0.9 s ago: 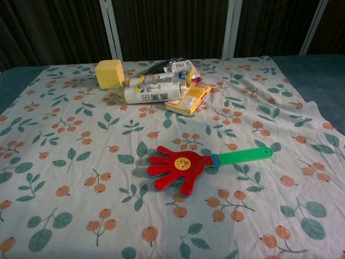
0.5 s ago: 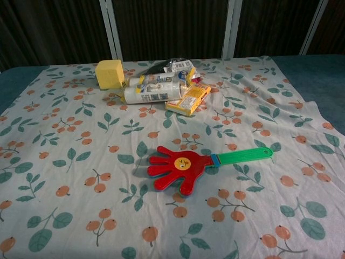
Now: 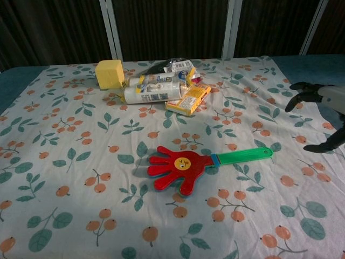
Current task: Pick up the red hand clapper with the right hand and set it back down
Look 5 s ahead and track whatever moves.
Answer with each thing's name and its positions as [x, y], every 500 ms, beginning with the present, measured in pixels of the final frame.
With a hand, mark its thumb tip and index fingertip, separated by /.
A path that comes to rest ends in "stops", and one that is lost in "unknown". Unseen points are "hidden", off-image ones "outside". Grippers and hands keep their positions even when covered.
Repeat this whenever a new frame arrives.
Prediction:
red hand clapper with green handle: [201, 165] [201, 165] [201, 164] [200, 164] [198, 160] [191, 147] [184, 114] [226, 35] [198, 99] [179, 70] [218, 12]
right robot hand: [305, 148]/[287, 111] [241, 160]/[232, 137] [229, 165]/[223, 149] [224, 165]/[220, 151] [222, 161]/[220, 148] [216, 150]/[215, 137] [210, 126]/[211, 112] [243, 62]/[244, 50] [222, 112]/[223, 100] [215, 89]/[216, 74] [242, 33]/[245, 18]

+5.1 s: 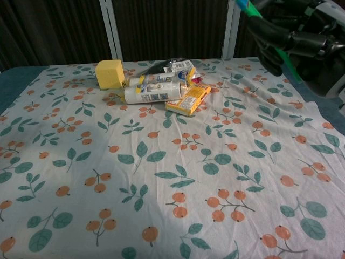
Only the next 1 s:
red hand clapper with green handle: [228, 0] [170, 141] [194, 153]
right robot hand: [249, 21]/[252, 6] [199, 146]/[197, 132] [220, 154]/[218, 142]

